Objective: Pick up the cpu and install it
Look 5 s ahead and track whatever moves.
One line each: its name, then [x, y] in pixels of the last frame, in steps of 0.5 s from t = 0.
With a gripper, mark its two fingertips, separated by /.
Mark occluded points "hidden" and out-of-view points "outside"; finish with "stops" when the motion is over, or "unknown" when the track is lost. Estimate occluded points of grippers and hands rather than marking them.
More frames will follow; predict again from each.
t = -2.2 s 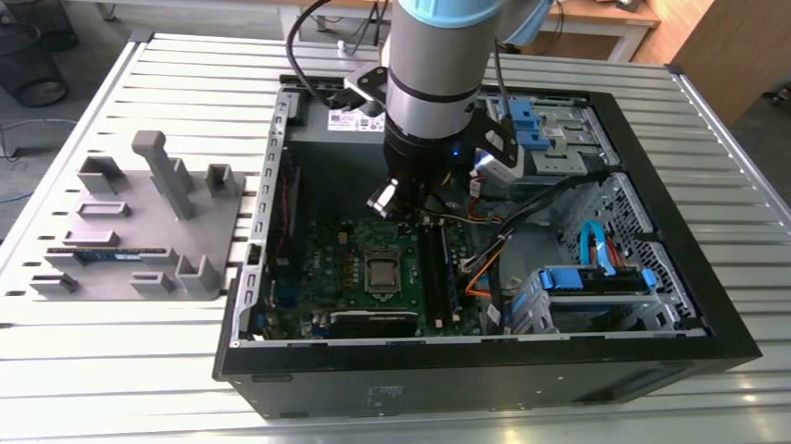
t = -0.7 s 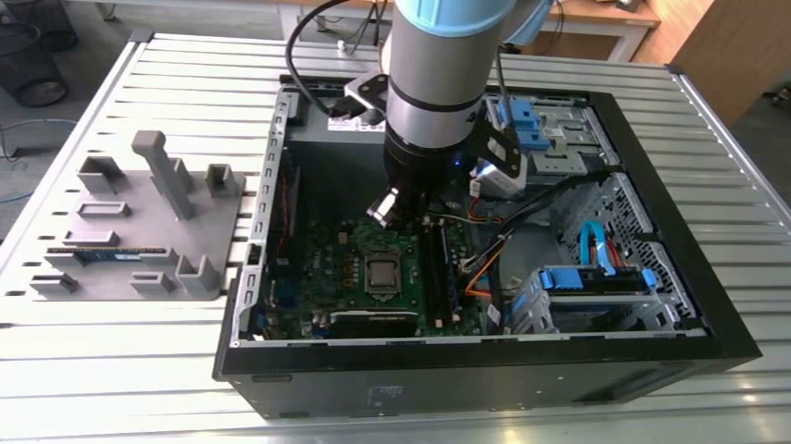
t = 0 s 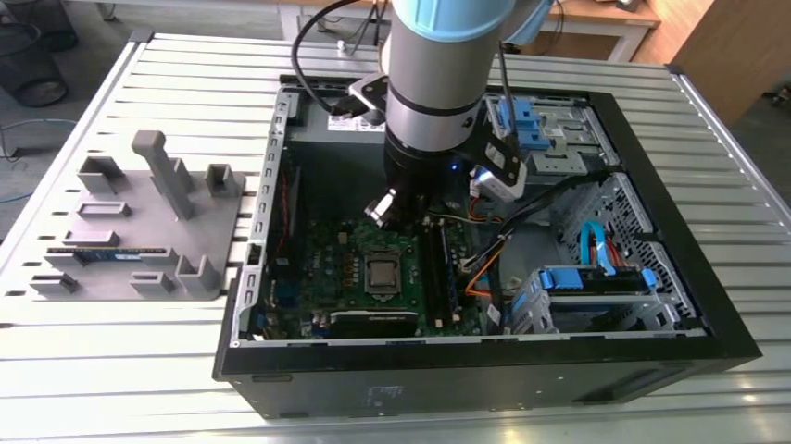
gripper: [415, 236]/[415, 236] [414, 238]/[414, 239] [413, 243]/[413, 243] [412, 246]/[412, 246] [411, 250]/[411, 250] [411, 254]/[410, 254] [411, 257]/[410, 257] [410, 260]/[410, 260] [410, 262]/[410, 263] stops

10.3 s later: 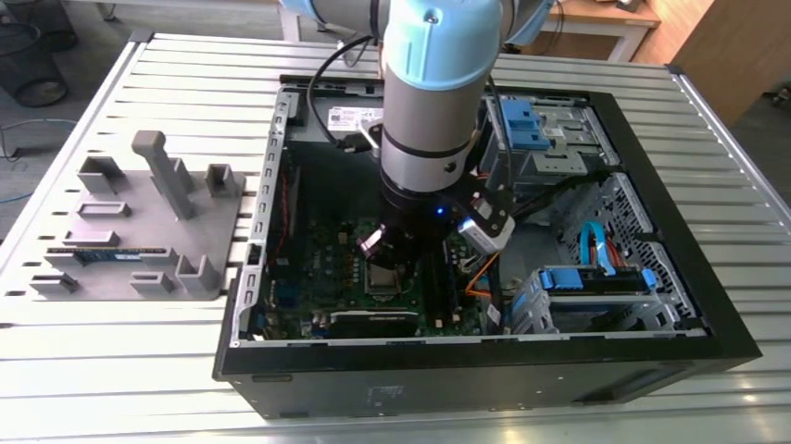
gripper: [413, 278]/[412, 278] [413, 280]/[412, 280] [413, 283]/[413, 283] [413, 286]/[413, 286] [414, 290]/[413, 290] [413, 293]/[413, 293] [414, 295]/[413, 295] [416, 295]/[416, 295] [416, 295]/[416, 295] [417, 293]/[416, 293] [418, 286]/[418, 286]

